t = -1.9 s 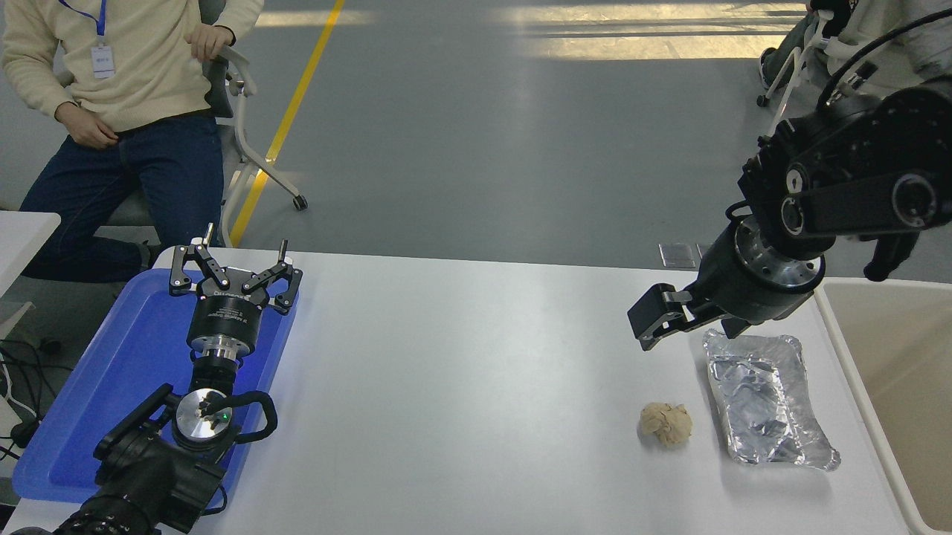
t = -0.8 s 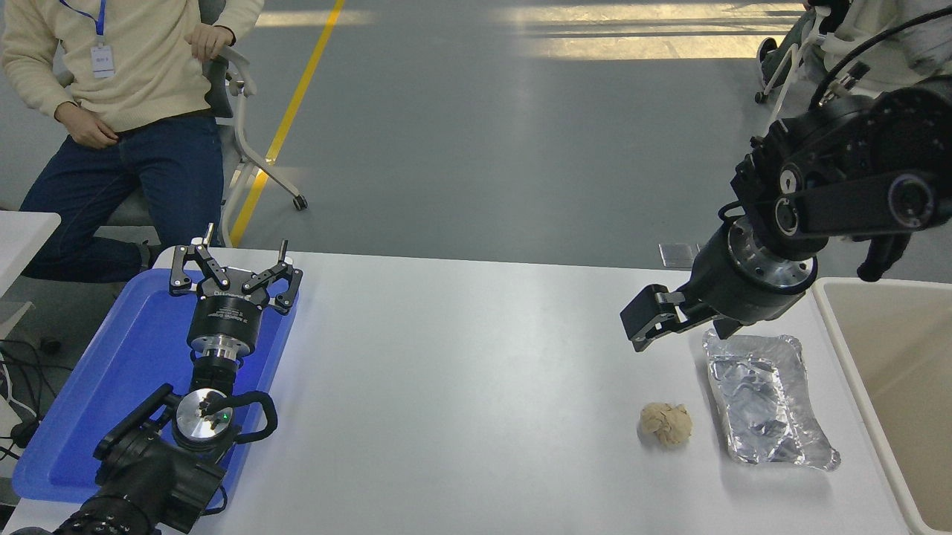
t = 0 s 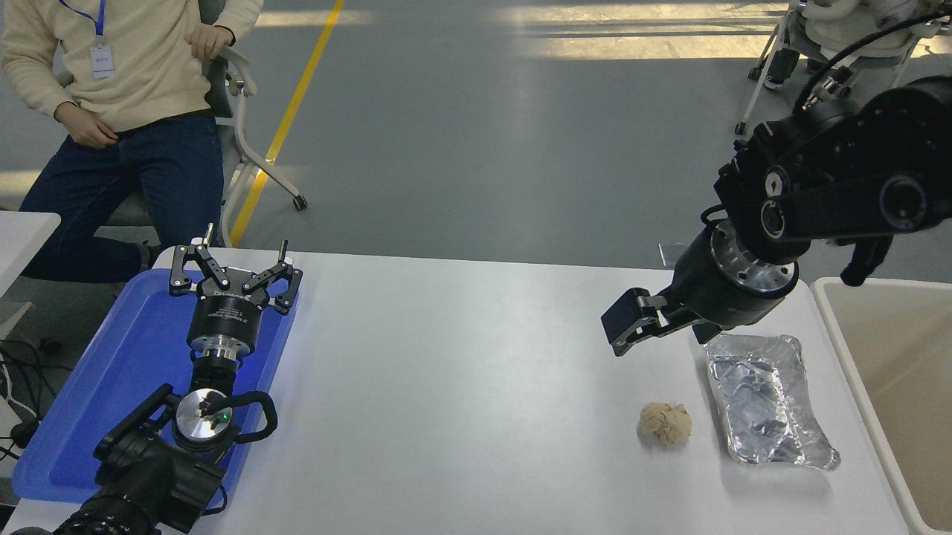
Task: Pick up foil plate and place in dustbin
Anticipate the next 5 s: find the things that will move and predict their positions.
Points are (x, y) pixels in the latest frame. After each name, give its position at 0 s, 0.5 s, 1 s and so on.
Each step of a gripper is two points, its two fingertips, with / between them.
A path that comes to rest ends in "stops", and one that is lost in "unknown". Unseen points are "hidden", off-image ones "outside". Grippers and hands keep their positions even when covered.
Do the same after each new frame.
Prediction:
robot's right gripper: (624, 344)/(700, 333) (627, 349)/(702, 341) (635, 370)/(708, 365) (684, 378)/(754, 368) (751, 383)/(817, 371) (768, 378)/(831, 367) (775, 392)/(836, 383) (771, 396)/(825, 390) (780, 398)/(810, 395) (796, 400)/(796, 400) (794, 385)/(794, 385)

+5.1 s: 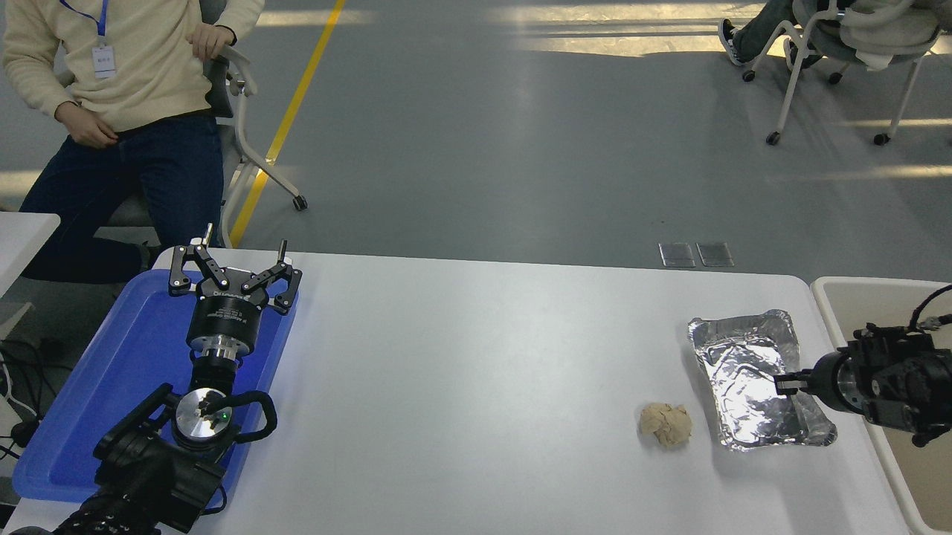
aluminium foil plate: (757, 382) (778, 339) (792, 302) (797, 292) (807, 289) (858, 301) (941, 324) hidden (950, 346) (944, 373) (910, 425)
robot's right gripper: (798, 377)/(798, 377) (818, 331)/(818, 331) (842, 290)/(842, 290) (842, 278)/(842, 278) (850, 276)/(850, 276) (916, 300)/(916, 300) outside outside outside outside outside

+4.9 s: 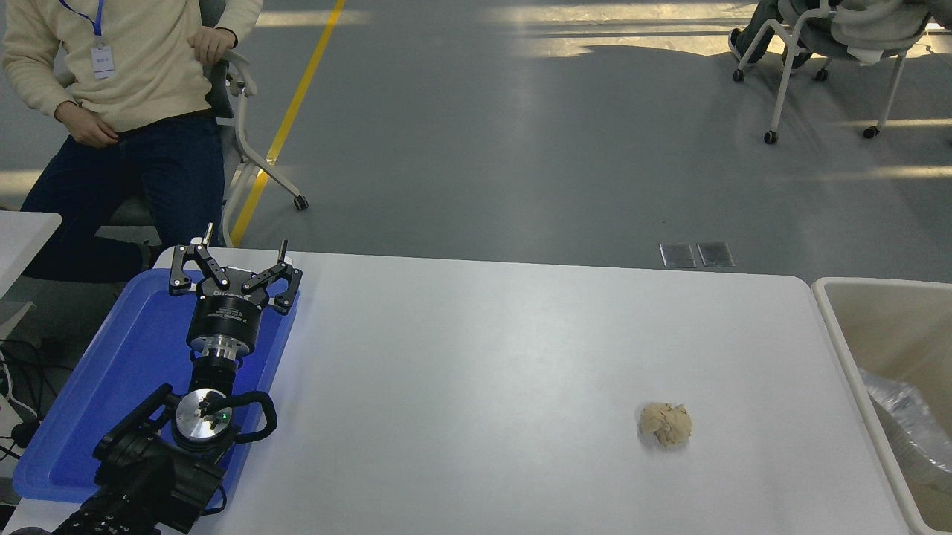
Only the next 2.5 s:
robot's right gripper: outside outside (909, 294)/outside (822, 255)/(888, 268) (735, 257)/(800, 262) (662, 282)/(731, 275)

